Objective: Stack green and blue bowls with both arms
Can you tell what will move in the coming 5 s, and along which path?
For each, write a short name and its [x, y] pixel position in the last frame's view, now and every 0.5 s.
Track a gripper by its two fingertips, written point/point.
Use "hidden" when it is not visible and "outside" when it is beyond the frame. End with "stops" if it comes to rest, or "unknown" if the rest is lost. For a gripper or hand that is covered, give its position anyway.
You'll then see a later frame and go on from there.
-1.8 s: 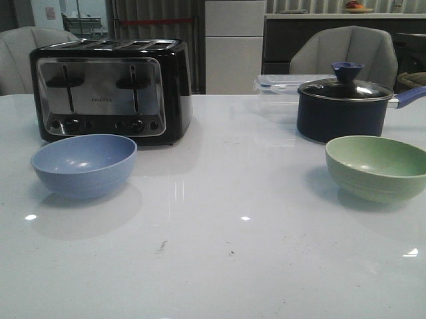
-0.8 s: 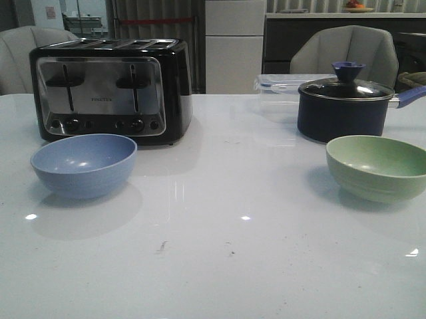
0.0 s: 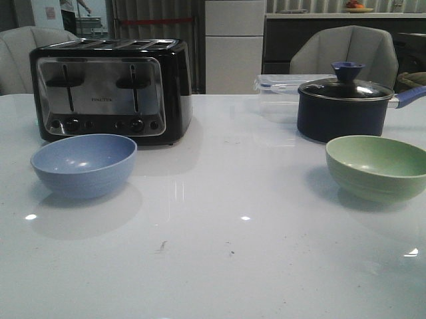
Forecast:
green bowl: [378, 169] [378, 169] [378, 169] [378, 169] [375, 163] [341, 148] [235, 176] [226, 198] stops
robot's left gripper: outside outside outside outside outside outside outside outside outside outside [10, 150]/[55, 155]
robot's right gripper: outside outside outside outside [423, 174]/outside [380, 132]/[393, 133] [264, 171]/[275, 169] [252, 185]/[275, 180] [290, 138]/[316, 130] [365, 130]/[393, 119] [365, 130]/[393, 119]

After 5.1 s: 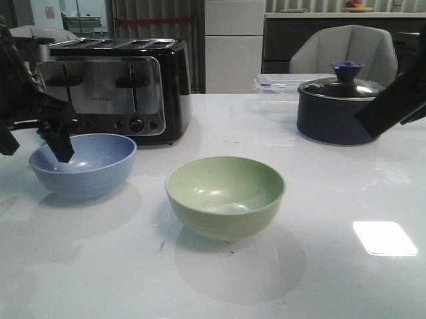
blue bowl: [84, 165] [88, 163] [126, 77] [218, 123] [228, 185] stops
robot's left gripper: [20, 161]/[62, 165] [47, 163]/[56, 164] [83, 64]/[92, 64] [173, 102]/[182, 104] [183, 167]/[196, 170] [139, 75]/[167, 82] outside/[3, 62] outside outside outside outside
robot's right gripper: [365, 130]/[393, 119] [365, 130]/[393, 119] [365, 130]/[393, 119] [365, 130]/[393, 119] [365, 130]/[393, 119] [365, 130]/[394, 119] [365, 130]/[394, 119] [366, 131]/[394, 120] [375, 130]/[387, 125] stops

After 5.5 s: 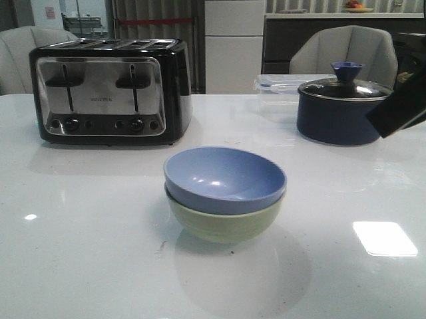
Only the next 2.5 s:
robot's right gripper: [375, 130]/[387, 125] [375, 130]/[387, 125] outside outside outside outside

